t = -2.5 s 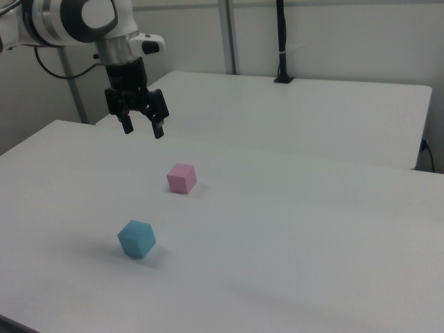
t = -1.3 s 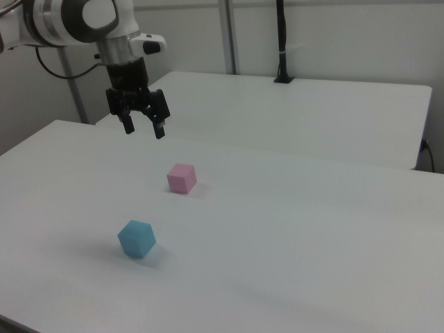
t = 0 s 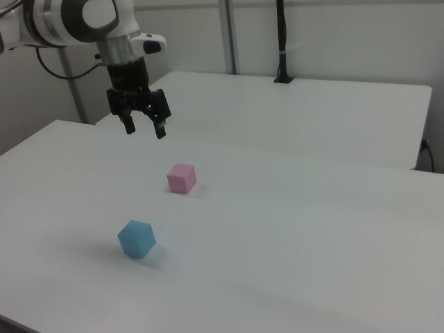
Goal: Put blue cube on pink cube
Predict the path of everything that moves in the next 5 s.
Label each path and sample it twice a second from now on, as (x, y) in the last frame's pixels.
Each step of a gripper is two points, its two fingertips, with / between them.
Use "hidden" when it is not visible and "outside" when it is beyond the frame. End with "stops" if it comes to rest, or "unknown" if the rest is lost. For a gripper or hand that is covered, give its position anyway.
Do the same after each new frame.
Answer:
gripper: (161, 137)/(134, 133) (161, 137)/(134, 133) (161, 137)/(133, 134) (160, 139)/(132, 135) (157, 143)/(130, 139) (154, 143)/(126, 140) (149, 160)/(121, 156) (131, 198)/(103, 194) (141, 218)/(113, 213) (148, 232)/(121, 228) (143, 241)/(125, 239)

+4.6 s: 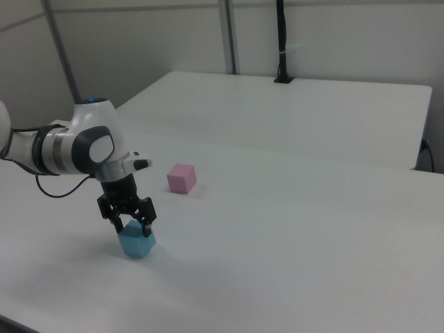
blue cube: (137, 239) (135, 238) (125, 193) (135, 167) (155, 150) (166, 146) (169, 154) (171, 159) stops
gripper: (148, 234)/(122, 231) (143, 241)/(125, 240) (137, 210)/(119, 208) (126, 159)/(108, 156) (153, 139)/(136, 136) (177, 144)/(161, 142) (175, 151)/(159, 149) (178, 163)/(163, 161) (179, 164)/(164, 162) (180, 162)/(165, 161) (181, 167)/(161, 165)

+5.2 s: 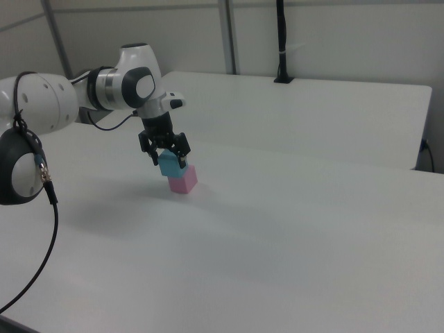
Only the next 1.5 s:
gripper: (183, 168)/(159, 165) (178, 145)/(155, 141) (151, 128)/(127, 122) (147, 133)/(122, 127)

